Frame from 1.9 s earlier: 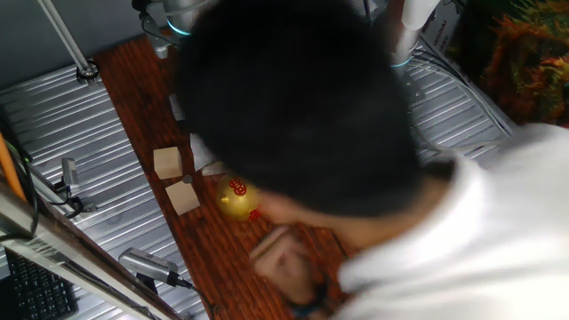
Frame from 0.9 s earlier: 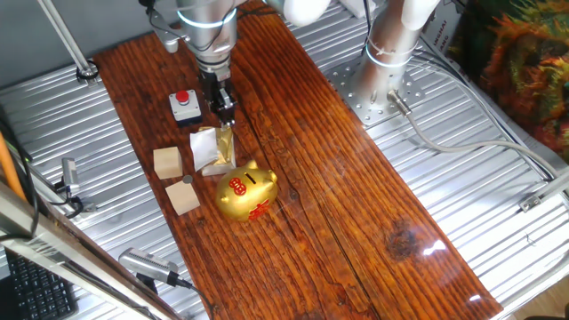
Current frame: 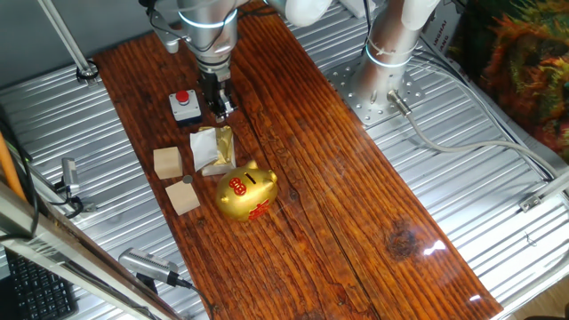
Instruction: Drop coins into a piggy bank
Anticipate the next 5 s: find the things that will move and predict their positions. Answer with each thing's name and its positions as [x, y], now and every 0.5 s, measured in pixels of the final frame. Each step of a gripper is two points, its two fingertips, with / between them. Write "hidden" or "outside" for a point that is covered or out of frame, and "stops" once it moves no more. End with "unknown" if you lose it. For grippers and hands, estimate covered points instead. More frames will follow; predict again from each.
gripper: [220, 120]/[220, 120] [219, 120]/[219, 120] [220, 119]/[220, 119] [220, 119]/[220, 119] [220, 119]/[220, 119] [217, 119]/[217, 119] [198, 127]/[198, 127] [174, 144]/[174, 144] [173, 146]/[173, 146] [163, 154]/[163, 154] [162, 155]/[162, 155]

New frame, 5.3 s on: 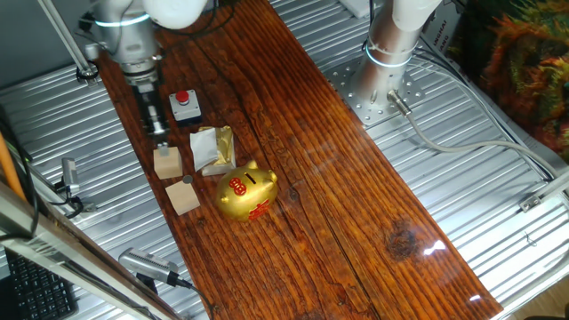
gripper: [168, 155]/[168, 155] [176, 156]/[176, 156] [177, 155]/[177, 155] [178, 159]/[178, 159] [181, 163]/[181, 163] [183, 164]/[183, 164] [184, 168]/[184, 168] [185, 170]/[185, 170] stops

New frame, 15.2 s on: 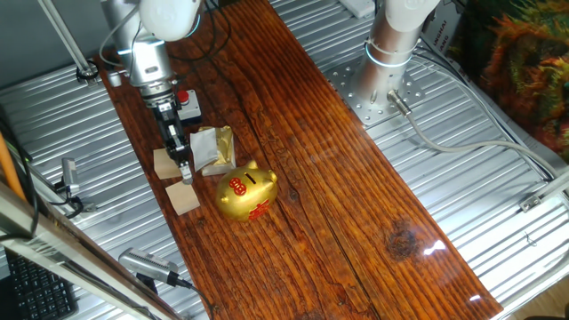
small silver coin: [188, 180] [185, 180] [183, 180] [186, 179] [198, 178] [204, 178] [208, 179] [209, 177] [210, 173] [213, 167] [214, 165]
gripper: [189, 177]/[189, 177] [187, 177]/[187, 177] [184, 177]/[184, 176] [185, 175]/[185, 175] [197, 173]/[197, 173] [205, 173]/[204, 173] [210, 174]/[210, 174] [211, 174]/[211, 174] [214, 167]/[213, 167] [214, 166]/[214, 165] [215, 162]/[215, 162]

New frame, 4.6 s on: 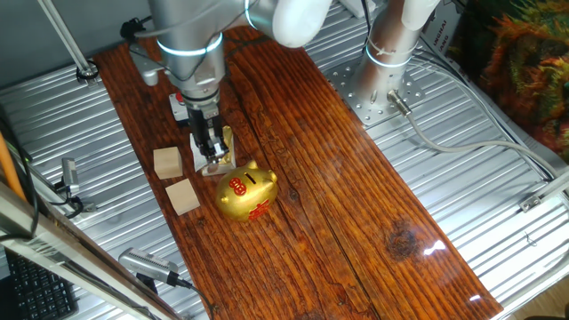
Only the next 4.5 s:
small silver coin: [213, 166] [214, 164] [214, 164] [215, 164] [216, 164] [214, 164] [214, 164] [219, 163] [236, 159] [246, 161]
gripper: [214, 165]/[214, 165] [216, 161]/[216, 161] [216, 161]/[216, 161] [217, 159]/[217, 159] [216, 159]/[216, 159] [215, 160]/[215, 160] [216, 159]/[216, 159] [222, 158]/[222, 157] [237, 153]/[237, 153] [248, 158]/[248, 158]

